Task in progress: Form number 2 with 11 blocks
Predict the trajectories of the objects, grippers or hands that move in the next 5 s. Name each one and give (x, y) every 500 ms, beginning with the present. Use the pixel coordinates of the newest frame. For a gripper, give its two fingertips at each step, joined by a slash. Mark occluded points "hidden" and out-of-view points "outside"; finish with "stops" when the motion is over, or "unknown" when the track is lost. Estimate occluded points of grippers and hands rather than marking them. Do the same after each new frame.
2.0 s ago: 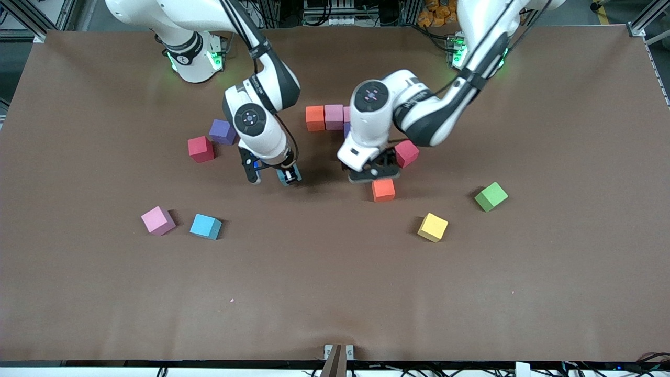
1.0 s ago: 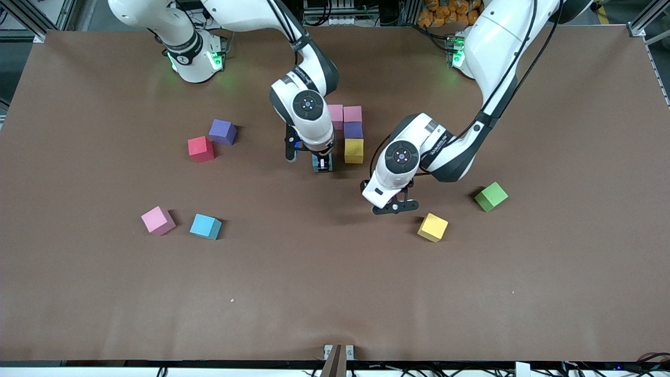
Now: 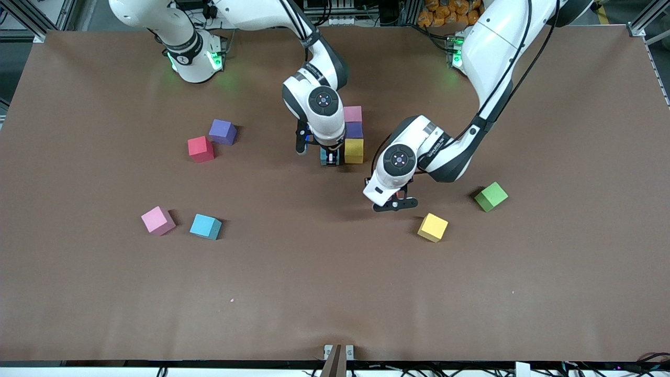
orange block: hidden hidden hidden hidden hidden hidden hidden hidden hidden (317, 148) (303, 146)
robot's left gripper: (378, 187)/(394, 184) (380, 190)/(395, 187) (388, 194)/(404, 191) (391, 197)/(407, 193) (394, 195)/(410, 191) (390, 189)/(406, 185) (374, 179)/(389, 172) (368, 175)/(382, 166) (339, 159)/(348, 145) (312, 151)/(314, 136) (299, 152)/(297, 137)
robot's right gripper: (333, 146)/(333, 161) (335, 145)/(334, 160) (337, 145)/(336, 160) (338, 144)/(337, 159) (338, 140)/(337, 162) (339, 136)/(338, 161) (334, 126)/(335, 152) (296, 146)/(301, 173) (235, 175)/(244, 202) (181, 193)/(199, 216) (179, 205)/(205, 217)

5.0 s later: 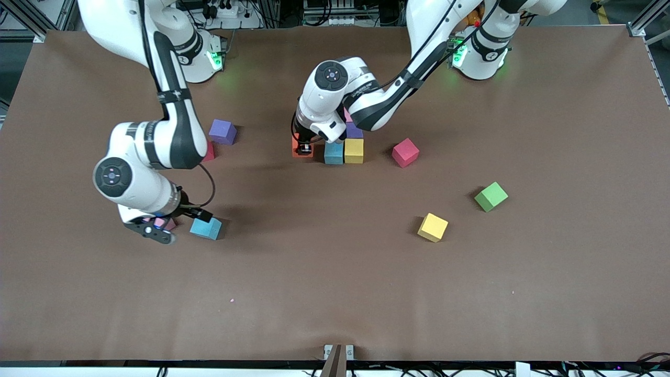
orange block: (303, 146) (308, 150) (310, 151) (312, 152) (314, 154) stops
light blue block: (205, 226) (205, 226) (205, 226) (205, 226) (207, 226) (207, 226) (207, 226) (212, 224) (232, 220) (262, 209) hidden
robot's left gripper: (299, 152)/(297, 137) (304, 155)/(304, 141) (305, 155)/(306, 141) (308, 158)/(308, 144) (309, 158)/(309, 144) (313, 163)/(313, 149) (314, 163)/(313, 149) (313, 168)/(312, 143) (313, 165)/(313, 140) (332, 175)/(338, 149) (363, 192)/(376, 167)
robot's right gripper: (180, 206)/(207, 217) (187, 218)/(216, 220) (193, 219)/(217, 222) (196, 222)/(221, 226) (193, 224)/(217, 231) (194, 226)/(218, 234) (193, 227)/(215, 234) (199, 228)/(215, 233) (223, 224)/(240, 228) (256, 211)/(274, 213) (296, 190)/(314, 190)

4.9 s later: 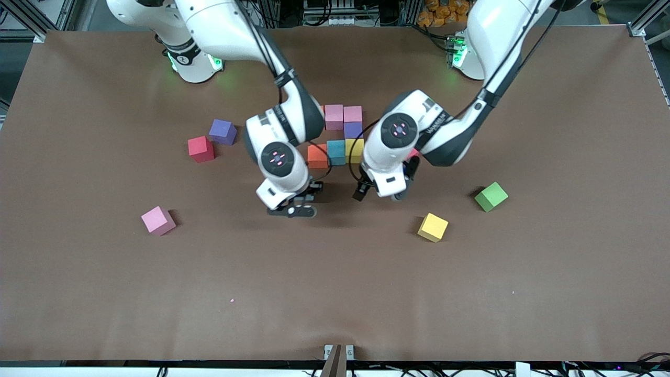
robot's left gripper: (359, 193)/(372, 168) (379, 187)/(397, 165) (405, 202)/(431, 188) (418, 213)/(447, 207) (420, 217)/(450, 219) (418, 215)/(447, 222) (421, 214)/(448, 226) (420, 215)/(446, 229) (418, 218)/(444, 232) (417, 223)/(439, 235) (412, 225)/(430, 233)
robot's right gripper: (294, 191)/(311, 192) (304, 189)/(321, 189) (306, 185)/(322, 186) (309, 179)/(325, 179) (311, 176)/(327, 177) (311, 176)/(327, 176) (311, 177)/(327, 176) (310, 177)/(327, 176) (305, 176)/(331, 175) (288, 177)/(317, 177) (225, 204)/(256, 210)

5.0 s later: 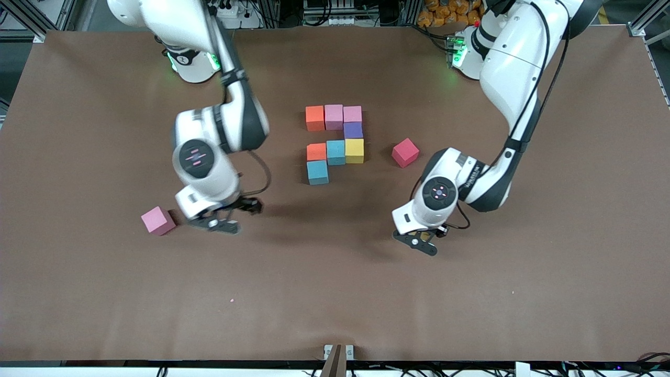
yellow block: (425, 225) (379, 212) hidden (328, 200) (324, 198) (321, 194) hidden hidden hidden hidden (320, 190)
pink block: (158, 220) (158, 220) (158, 220) (158, 220) (158, 220) (158, 220) (158, 220) (159, 220) (165, 222) (177, 225) (203, 222)
robot's left gripper: (410, 225)/(428, 232) (365, 214)/(384, 216) (336, 208)/(354, 204) (323, 204)/(338, 197) (317, 202)/(332, 195) (315, 199)/(330, 193) (313, 197)/(329, 192) (313, 194)/(331, 191) (309, 193)/(334, 188) (303, 194)/(330, 188) (323, 199)/(353, 192)
robot's right gripper: (220, 206)/(251, 212) (167, 220)/(199, 222) (152, 221)/(183, 215) (128, 227)/(157, 215) (145, 229)/(171, 215) (145, 228)/(171, 214) (147, 227)/(172, 213) (149, 227)/(173, 213) (156, 226)/(171, 217) (166, 230)/(181, 220) (194, 227)/(210, 219)

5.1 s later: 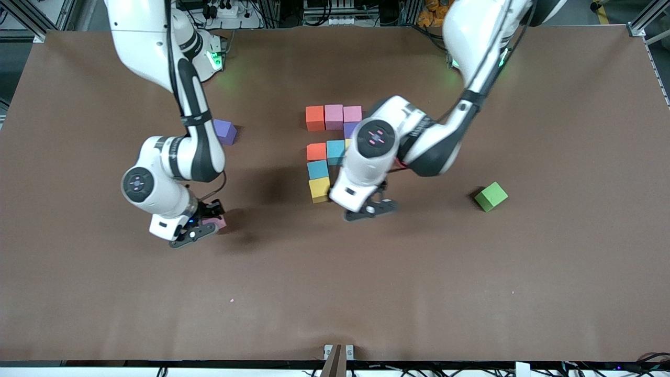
pink block: (211, 221) (249, 211) (286, 197) (310, 189) (327, 185) (337, 185) (341, 185) (342, 184) (341, 185) (339, 189) (340, 191)
green block: (491, 197) (491, 197) hidden hidden (491, 197) (491, 197) (491, 197) (491, 197) (491, 197) (490, 198) (476, 200)
robot's left gripper: (337, 201)/(368, 194) (407, 206)/(438, 198) (455, 205)/(483, 196) (473, 202)/(500, 191) (480, 196)/(505, 184) (486, 196)/(511, 184) (483, 198)/(505, 184) (483, 199)/(505, 185) (485, 201)/(504, 188) (486, 202)/(499, 194) (472, 205)/(485, 195)
robot's right gripper: (202, 224)/(219, 217) (240, 212)/(258, 210) (275, 194)/(292, 198) (308, 182)/(323, 191) (321, 177)/(331, 190) (329, 177)/(336, 192) (336, 175)/(342, 191) (338, 174)/(342, 190) (337, 175)/(341, 191) (335, 180)/(338, 196) (337, 183)/(339, 199)

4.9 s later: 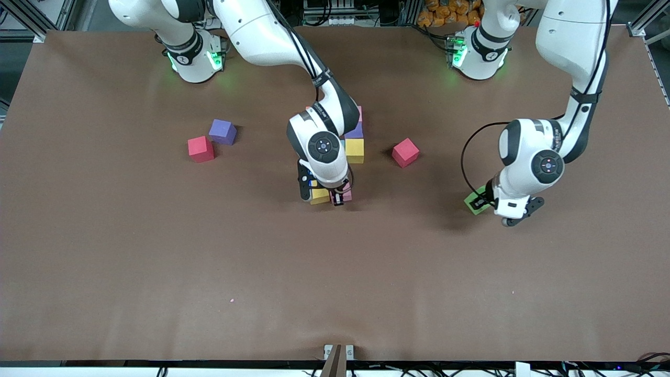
green block: (479, 200) (452, 198) (424, 196) (396, 194) (387, 192) (384, 192) (382, 197) (376, 196) (370, 194) (365, 192) (364, 192)
robot's left gripper: (475, 204)/(487, 196) (446, 203)/(457, 191) (403, 200)/(410, 186) (392, 201)/(397, 186) (385, 200)/(386, 184) (384, 199)/(384, 183) (381, 205)/(380, 189) (375, 202)/(373, 186) (366, 197)/(364, 181) stops
robot's right gripper: (337, 183)/(339, 199) (338, 183)/(340, 199) (338, 182)/(340, 198) (338, 182)/(340, 198) (338, 182)/(340, 198) (337, 181)/(339, 196) (336, 178)/(339, 197) (335, 172)/(339, 198) (337, 168)/(341, 194) (332, 174)/(338, 201) (299, 195)/(309, 223)

